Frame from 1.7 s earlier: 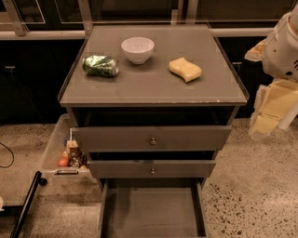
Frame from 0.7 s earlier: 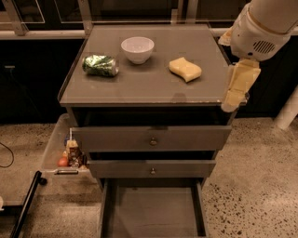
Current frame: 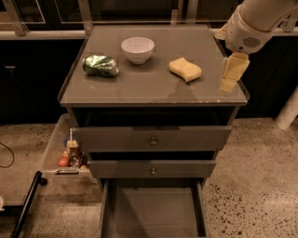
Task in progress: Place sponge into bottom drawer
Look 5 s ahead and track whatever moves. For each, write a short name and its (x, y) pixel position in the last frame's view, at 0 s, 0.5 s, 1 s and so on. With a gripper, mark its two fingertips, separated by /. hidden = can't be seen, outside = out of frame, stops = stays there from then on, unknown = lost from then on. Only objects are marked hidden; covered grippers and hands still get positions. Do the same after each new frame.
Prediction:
robot gripper with yellow fingers: (223, 94)/(223, 83) (224, 89)/(223, 79) (217, 89)/(217, 78) (208, 88)/(209, 77) (200, 84)/(202, 73) (193, 81)/(196, 70) (187, 78)/(190, 67) (183, 77)/(186, 66) (179, 75)/(183, 65) (177, 73)/(180, 64) (177, 73)/(181, 63)

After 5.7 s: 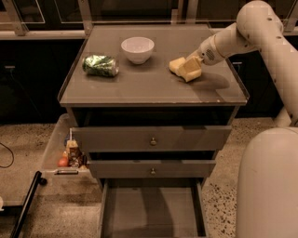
yellow sponge: (185, 70) (186, 69) (187, 67) (187, 68) (189, 67) (202, 75) (216, 90) (220, 119) (217, 138) (211, 154) (203, 176)
robot gripper with yellow fingers: (178, 73)/(182, 62) (180, 69)/(182, 63) (181, 67)/(183, 63) (181, 68)/(183, 63) (183, 66)/(185, 62) (195, 74)/(197, 68) (209, 90)/(210, 82) (213, 121)/(213, 111) (210, 141)/(209, 129) (203, 157)/(202, 144) (195, 180)/(194, 167)

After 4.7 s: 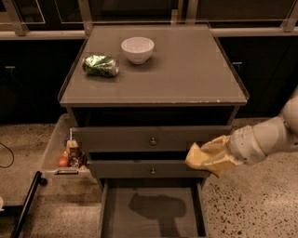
yellow sponge: (209, 160) (201, 179) (196, 186) (194, 187) (189, 189) (184, 190) (181, 191) (175, 197) (170, 199) (167, 200) (163, 200)
robot gripper with yellow fingers: (201, 164)/(200, 150) (194, 183)/(193, 170) (190, 191)/(189, 178) (189, 191)/(188, 179) (183, 193)/(183, 181) (179, 194)/(178, 183) (176, 195)/(176, 184) (171, 201)/(170, 190) (167, 204)/(166, 193) (164, 204)/(163, 193) (160, 205)/(160, 194)

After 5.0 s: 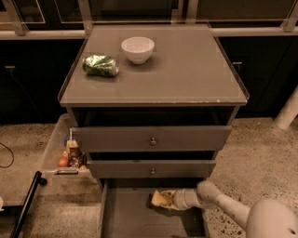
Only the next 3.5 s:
yellow sponge: (163, 200) (160, 202) (160, 204) stops
robot gripper with yellow fingers: (160, 205)/(160, 194) (158, 207)/(157, 196) (157, 209)/(157, 197) (157, 212)/(157, 199) (158, 217)/(156, 196) (164, 225)/(161, 190) (172, 231)/(169, 188) (183, 232)/(179, 185)

